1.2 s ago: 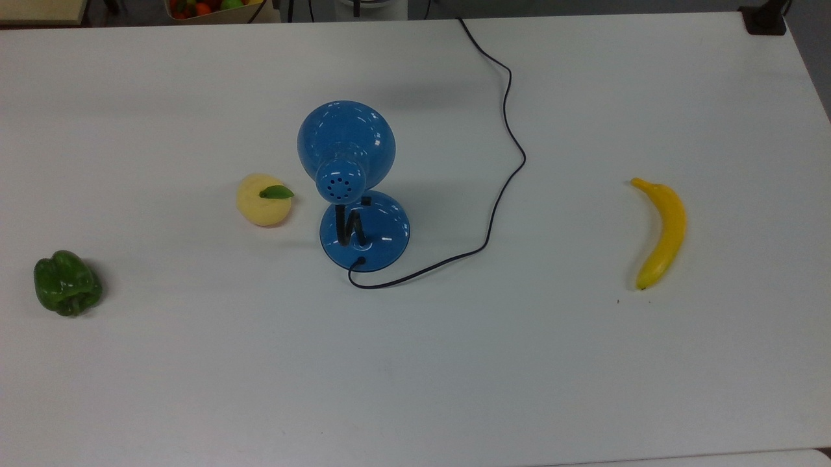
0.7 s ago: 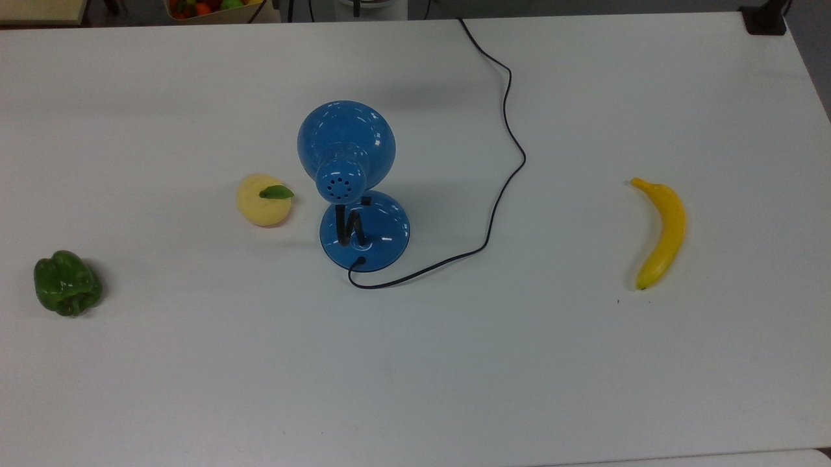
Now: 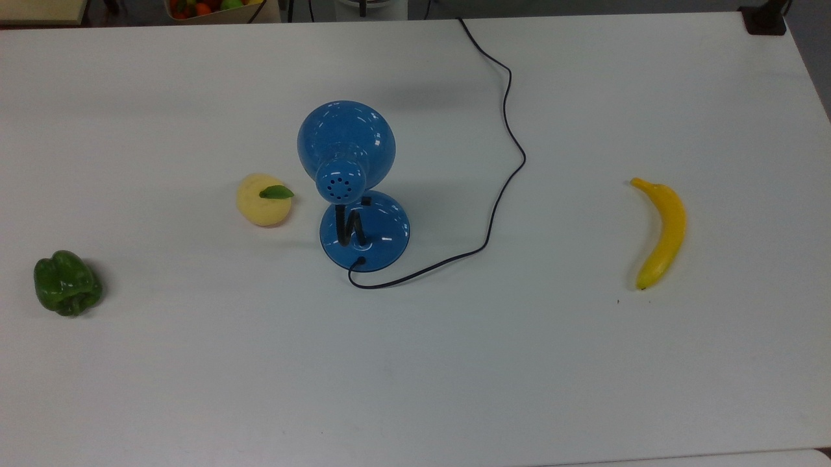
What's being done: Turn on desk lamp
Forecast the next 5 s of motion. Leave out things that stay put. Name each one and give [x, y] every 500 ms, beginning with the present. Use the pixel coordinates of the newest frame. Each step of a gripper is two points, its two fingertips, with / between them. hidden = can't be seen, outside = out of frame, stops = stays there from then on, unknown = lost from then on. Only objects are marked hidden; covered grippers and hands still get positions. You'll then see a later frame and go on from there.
black two-finger gripper: [283, 8]/[362, 13] [299, 17]/[343, 20] [322, 30]/[328, 30] [331, 76]/[337, 76] [342, 124]/[347, 124] [349, 160]/[354, 160] [354, 183]/[359, 183] [356, 193]/[361, 193] [357, 202]/[362, 202] [361, 201]/[366, 201] [365, 205]/[370, 205]

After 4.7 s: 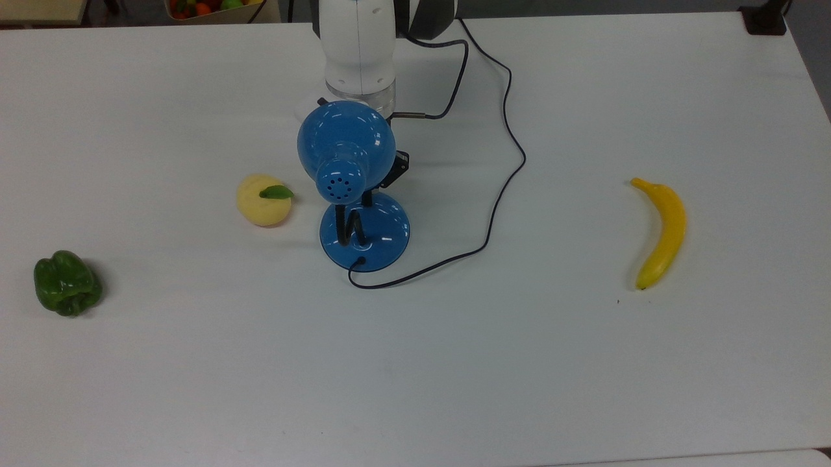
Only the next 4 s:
black two-finger gripper: [365, 202]/[370, 202] [365, 206]/[370, 206] [365, 207]/[370, 207] [363, 196]/[368, 196] [357, 153]/[362, 153] [348, 86]/[354, 86] [334, 38]/[339, 38] [328, 15]/[333, 15] [325, 1]/[330, 1]

